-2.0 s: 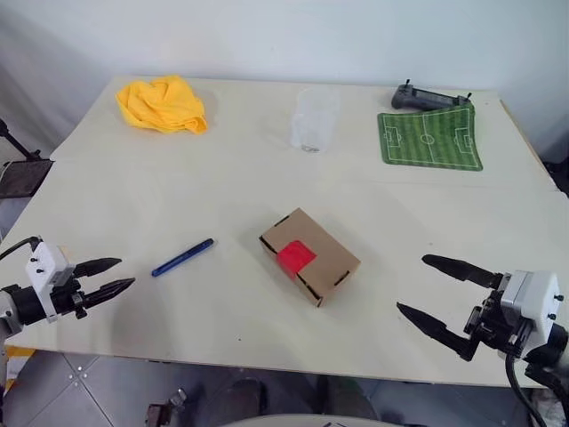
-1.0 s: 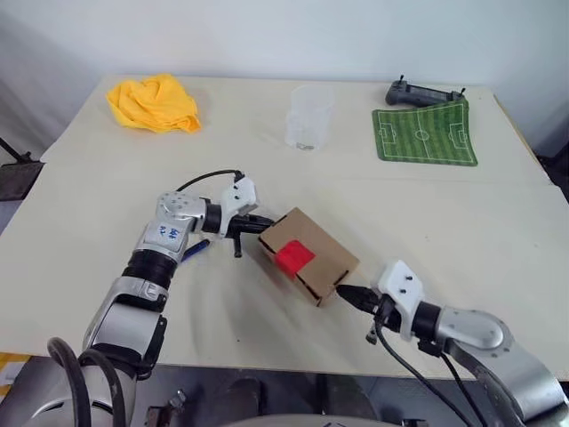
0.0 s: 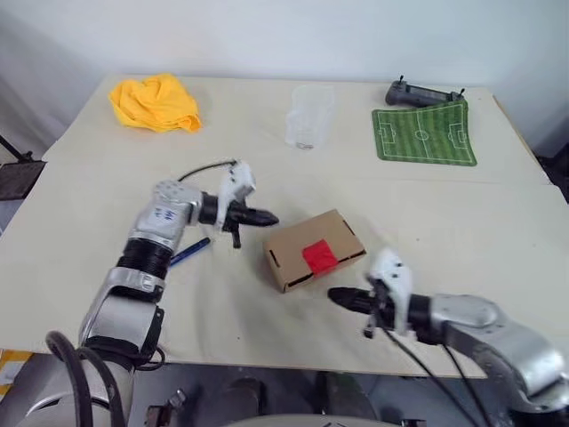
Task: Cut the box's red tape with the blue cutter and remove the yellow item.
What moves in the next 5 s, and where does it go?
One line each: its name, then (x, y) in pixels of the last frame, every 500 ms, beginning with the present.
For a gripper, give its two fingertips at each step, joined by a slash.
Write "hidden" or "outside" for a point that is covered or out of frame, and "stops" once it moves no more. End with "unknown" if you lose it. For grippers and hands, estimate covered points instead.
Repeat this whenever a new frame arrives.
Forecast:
cardboard box with red tape: (314, 251) (303, 239) (308, 241) (301, 240) (305, 241) (301, 241) (300, 242) (299, 243) (300, 244) (308, 243) (308, 243)
blue cutter: (180, 256) (182, 255) hidden (176, 257) (180, 256) (175, 258) (175, 259) (175, 260) (211, 297) (285, 329) (295, 324)
left gripper: (278, 219)/(278, 222) (280, 256)/(279, 260) (287, 259)/(286, 262) (155, 231)/(165, 250) (92, 254)/(110, 282) (172, 241)/(187, 272) (175, 249)/(184, 268) (179, 256)/(182, 264) (215, 293)/(214, 301) (289, 326)/(287, 335) (300, 322)/(297, 329)
right gripper: (328, 292)/(328, 295) (336, 243)/(336, 247) (343, 242)/(343, 246) (392, 226)/(376, 267) (368, 235)/(357, 301) (364, 233)/(352, 295) (361, 231)/(349, 293) (359, 230)/(346, 291) (353, 252)/(345, 313) (359, 309)/(353, 347) (335, 322)/(334, 326)

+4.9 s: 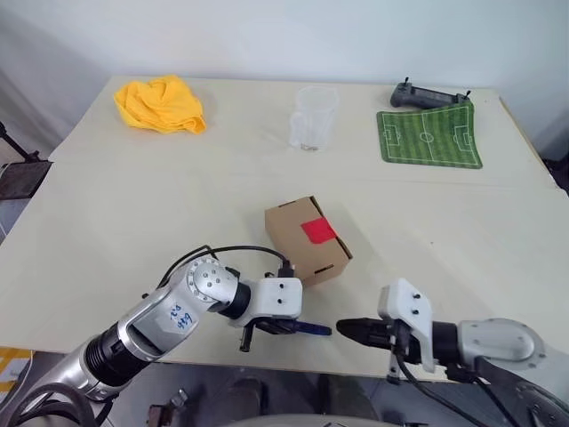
cardboard box with red tape: (308, 243) (308, 243) (308, 243) (307, 243) (305, 243) (308, 243) (309, 242) (310, 242) (308, 252) (301, 261) (300, 264)
blue cutter: (292, 326) (308, 316) (308, 314) (309, 313) (307, 310) (313, 296) (333, 278) (336, 270) (340, 270) (343, 270) (348, 268)
left gripper: (298, 324)/(295, 332) (309, 313)/(306, 319) (309, 312)/(306, 318) (309, 311)/(307, 318) (308, 307)/(305, 314) (312, 291)/(309, 301) (337, 271)/(333, 283) (339, 265)/(335, 277) (342, 264)/(339, 276) (345, 264)/(342, 276) (350, 262)/(346, 274)
right gripper: (337, 323)/(336, 327) (326, 318)/(325, 323) (324, 314)/(324, 318) (309, 311)/(309, 316) (311, 305)/(310, 312) (359, 283)/(352, 301) (351, 268)/(343, 282) (325, 263)/(321, 274) (333, 266)/(331, 273) (341, 267)/(340, 272) (342, 263)/(341, 268)

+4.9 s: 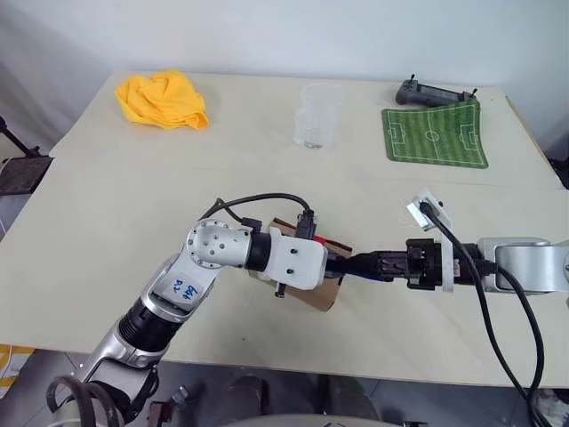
cardboard box with red tape: (300, 264) (300, 264) (300, 264) (298, 264) (298, 263) (298, 260) (302, 255) (316, 258) (329, 267) (335, 269) (338, 269)
blue cutter: (348, 269) (348, 267) (347, 265) (371, 238) (365, 219) (343, 232) (339, 238) (367, 231) (372, 238) (368, 249) (379, 250)
left gripper: (349, 262)/(346, 274) (350, 261)/(346, 272) (354, 254)/(349, 278) (284, 247)/(282, 281) (247, 272)/(249, 306) (256, 263)/(263, 292) (264, 238)/(273, 267) (274, 233)/(284, 261) (272, 249)/(281, 275) (284, 255)/(293, 281) (297, 255)/(301, 267)
right gripper: (341, 262)/(340, 268) (342, 263)/(341, 268) (346, 264)/(346, 268) (379, 240)/(379, 244) (370, 222)/(369, 226) (339, 233)/(338, 238) (338, 249)/(336, 254) (368, 247)/(366, 251) (376, 250)/(373, 255) (373, 259)/(370, 264) (382, 262)/(379, 267)

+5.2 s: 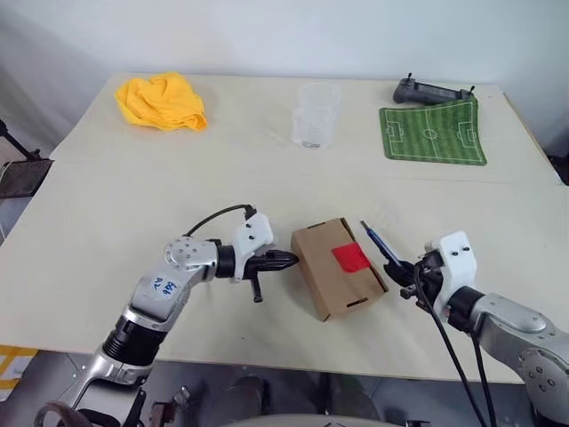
cardboard box with red tape: (338, 269) (338, 251) (334, 251) (336, 251) (343, 252) (349, 254) (352, 254) (351, 254) (355, 255) stops
blue cutter: (384, 249) (379, 259) (379, 264) (386, 231) (367, 216) (371, 206) (422, 204) (419, 237) (413, 220) (404, 230) (397, 233)
left gripper: (299, 258)/(298, 261) (305, 232)/(304, 235) (299, 236)/(299, 238) (299, 258)/(299, 260) (317, 266)/(317, 269) (317, 265)/(316, 268) (289, 236)/(288, 239) (365, 224)/(365, 228) (343, 226)/(343, 230) (340, 233)/(339, 235) (341, 235)/(340, 238)
right gripper: (387, 262)/(384, 268) (381, 268)/(379, 275) (380, 273)/(377, 278) (390, 243)/(387, 247) (372, 224)/(369, 230) (378, 215)/(375, 221) (428, 217)/(423, 223) (428, 250)/(422, 257) (419, 234)/(413, 240) (410, 243)/(405, 249) (402, 245)/(398, 251)

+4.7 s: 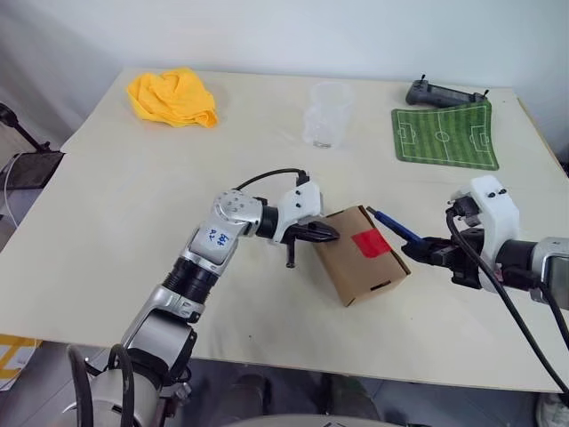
blue cutter: (399, 230) (395, 235) (395, 232) (396, 229) (397, 239) (403, 243) (410, 247) (413, 251) (411, 252) (406, 251) (406, 254)
left gripper: (340, 235)/(340, 238) (341, 235)/(340, 238) (341, 236)/(340, 238) (342, 236)/(341, 239) (345, 238)/(344, 240) (349, 239)/(349, 242) (356, 240)/(356, 243) stops
right gripper: (405, 242)/(401, 248) (400, 246)/(395, 252) (398, 244)/(393, 249) (400, 240)/(394, 246) (401, 250)/(396, 256) (410, 255)/(404, 261) (418, 259)/(412, 266) (423, 266)/(415, 274) (419, 269)/(411, 277) (413, 268)/(405, 276) (415, 270)/(407, 278)

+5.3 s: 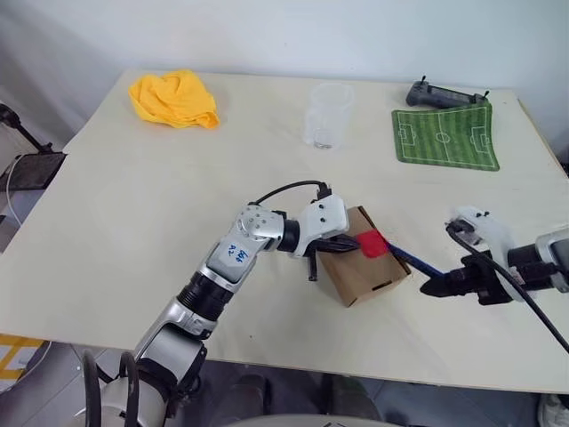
cardboard box with red tape: (359, 255) (359, 255) (359, 255) (356, 254) (355, 254) (353, 254) (351, 253) (348, 252) (330, 263) (322, 266) (323, 267)
blue cutter: (417, 264) (431, 280) (438, 264) (433, 244) (449, 250) (464, 255) (465, 266) (461, 265) (459, 264) (459, 264) hidden
left gripper: (361, 244)/(360, 247) (360, 244)/(359, 247) (359, 244)/(358, 247) (341, 243)/(340, 246) (313, 243)/(312, 246) (284, 243)/(283, 246) (289, 251)/(288, 253) (308, 258)/(307, 261) (298, 262)/(297, 265) (272, 265)/(272, 268) (318, 251)/(317, 254)
right gripper: (429, 281)/(420, 289) (443, 297)/(434, 306) (450, 283)/(442, 291) (439, 260)/(432, 268) (452, 261)/(446, 267) (465, 261)/(460, 267) (449, 251)/(433, 258) (380, 247)/(376, 254) (363, 272)/(359, 279) (397, 267)/(388, 276) (380, 250)/(354, 260)

